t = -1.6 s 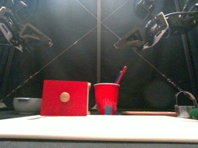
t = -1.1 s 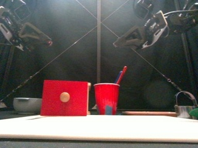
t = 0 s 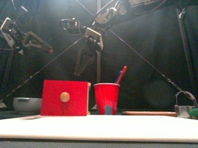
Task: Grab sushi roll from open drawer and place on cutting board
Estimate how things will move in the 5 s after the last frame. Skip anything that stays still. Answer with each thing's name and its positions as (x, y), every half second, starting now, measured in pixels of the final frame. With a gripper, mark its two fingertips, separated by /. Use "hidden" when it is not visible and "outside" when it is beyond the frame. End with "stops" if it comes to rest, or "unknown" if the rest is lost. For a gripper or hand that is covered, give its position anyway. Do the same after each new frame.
robot's left gripper: (52, 52)/(50, 47) (51, 56)/(49, 52) (48, 59)/(47, 56) (48, 60)/(47, 57) (47, 63)/(45, 59) (47, 63)/(45, 60) stops
robot's right gripper: (77, 69)/(77, 69) (70, 74)/(73, 77) (68, 84)/(71, 86) (65, 86)/(69, 89) (61, 90)/(66, 91) (63, 95)/(67, 95) (64, 96)/(67, 96) (64, 96)/(67, 96) (65, 97)/(68, 96) stops

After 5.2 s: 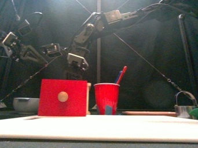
robot's right gripper: (65, 95)/(68, 95) (65, 97)/(68, 96) (65, 97)/(67, 96) (65, 97)/(68, 96) (64, 97)/(66, 96) (64, 95)/(66, 95) (63, 97)/(66, 96) (64, 97)/(66, 96) (66, 97)/(69, 97) (67, 98)/(69, 98) (67, 98)/(70, 98)

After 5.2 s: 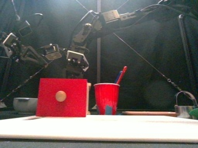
green toy sushi roll: hidden hidden hidden hidden hidden hidden (82, 69) (107, 62) (124, 77) (138, 86) (139, 106)
robot's right gripper: (67, 98)/(70, 98) (69, 97)/(72, 97) (71, 97)/(74, 98) (71, 104)/(73, 104) (71, 103)/(73, 103) (72, 82)/(74, 84) (82, 63)/(85, 67) (105, 53)/(110, 60) (119, 68)/(131, 73) (123, 75)/(144, 80) (117, 94)/(146, 101)

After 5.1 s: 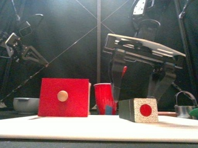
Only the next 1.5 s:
robot's left gripper: (47, 64)/(47, 61) (47, 64)/(47, 61) (51, 58)/(51, 54) (54, 52)/(53, 47)
robot's right gripper: (114, 96)/(145, 104) (116, 87)/(145, 95) (119, 67)/(135, 75) (110, 48)/(115, 58)

